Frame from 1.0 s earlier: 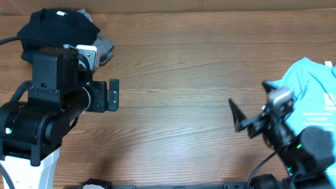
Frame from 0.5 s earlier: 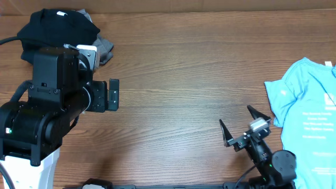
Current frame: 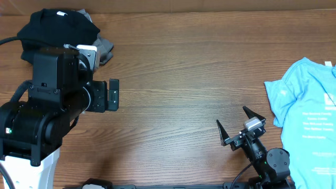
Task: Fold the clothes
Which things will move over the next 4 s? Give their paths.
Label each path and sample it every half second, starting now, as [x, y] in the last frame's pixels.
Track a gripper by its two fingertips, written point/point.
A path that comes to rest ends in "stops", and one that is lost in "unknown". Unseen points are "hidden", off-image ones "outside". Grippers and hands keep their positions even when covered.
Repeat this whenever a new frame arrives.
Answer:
robot's left gripper: [78, 84]/[115, 86] [78, 84]/[115, 86] [69, 63]/[108, 66] [79, 103]/[112, 105] [92, 110]/[121, 112] stops

